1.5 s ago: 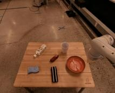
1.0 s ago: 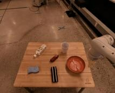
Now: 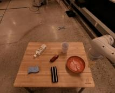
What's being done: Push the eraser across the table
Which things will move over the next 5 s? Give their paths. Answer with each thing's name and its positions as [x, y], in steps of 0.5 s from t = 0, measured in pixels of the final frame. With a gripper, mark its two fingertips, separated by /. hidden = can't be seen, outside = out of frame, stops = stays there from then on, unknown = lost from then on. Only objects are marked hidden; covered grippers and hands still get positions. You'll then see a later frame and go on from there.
robot's right gripper: [88, 66]/[86, 55] [89, 67]/[85, 54] [88, 66]/[85, 56] [76, 63]/[76, 60] [66, 63]/[66, 62] [58, 65]/[57, 64] [55, 65]/[55, 64] [56, 64]/[56, 64] [56, 65]/[56, 65] [57, 67]/[57, 67] [57, 70]/[57, 70]

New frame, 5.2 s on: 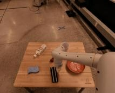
black eraser with white stripes: [54, 75] [53, 76] [52, 77] stops
robot's right gripper: [57, 71]/[56, 70] [54, 73]/[53, 73] [53, 75]/[52, 75] [52, 73]/[52, 72] [54, 71]/[53, 70] [53, 70]/[53, 70] [53, 70]/[53, 70] [54, 70]/[53, 70] [55, 70]/[54, 70] [55, 72]/[55, 72] [53, 73]/[53, 72]

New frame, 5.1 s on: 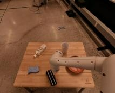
black eraser with white stripes: [51, 78] [49, 78] [49, 79] [49, 79] [49, 79] [49, 79] [49, 79] [48, 79] [47, 80] [47, 80] [48, 79]
robot's right gripper: [53, 73]/[52, 72] [50, 73]/[49, 72] [48, 73]/[47, 73] [46, 74]/[45, 74] [46, 73]/[45, 73] [49, 73]/[48, 72] [49, 74]/[49, 73] [47, 74]/[47, 73] [45, 75]/[45, 74] [44, 76]/[44, 75] [48, 74]/[48, 73]

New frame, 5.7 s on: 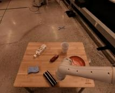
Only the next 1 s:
black eraser with white stripes: [50, 79] [51, 78] [52, 78]
robot's right gripper: [56, 80]/[56, 79] [60, 82]/[60, 81] [61, 84]/[59, 80]

